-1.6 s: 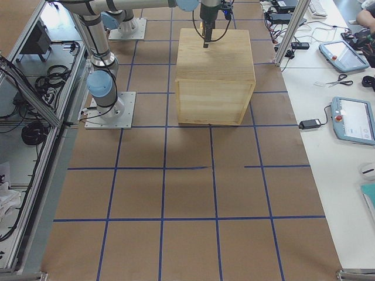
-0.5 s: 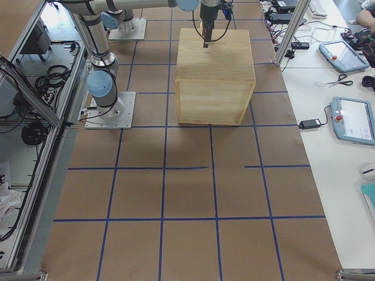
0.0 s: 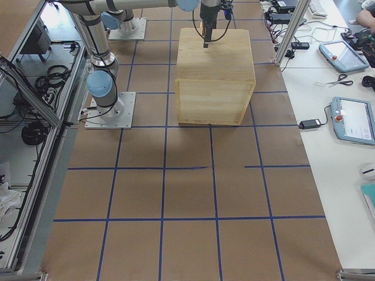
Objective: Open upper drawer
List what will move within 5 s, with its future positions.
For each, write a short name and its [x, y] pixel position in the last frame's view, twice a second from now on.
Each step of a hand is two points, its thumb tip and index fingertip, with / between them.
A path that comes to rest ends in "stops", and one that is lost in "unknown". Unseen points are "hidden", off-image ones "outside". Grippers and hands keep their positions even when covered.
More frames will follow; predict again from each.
wooden upper drawer: hidden hidden [214, 41] [214, 37] [214, 34] [214, 32] stops
pink bowl with items: hidden hidden hidden hidden [36, 56] [21, 96] [5, 136] hidden hidden hidden hidden
human hand on the right: outside outside outside outside [42, 51]/[47, 62] [27, 91]/[33, 104] [12, 132]/[20, 146] outside outside outside outside

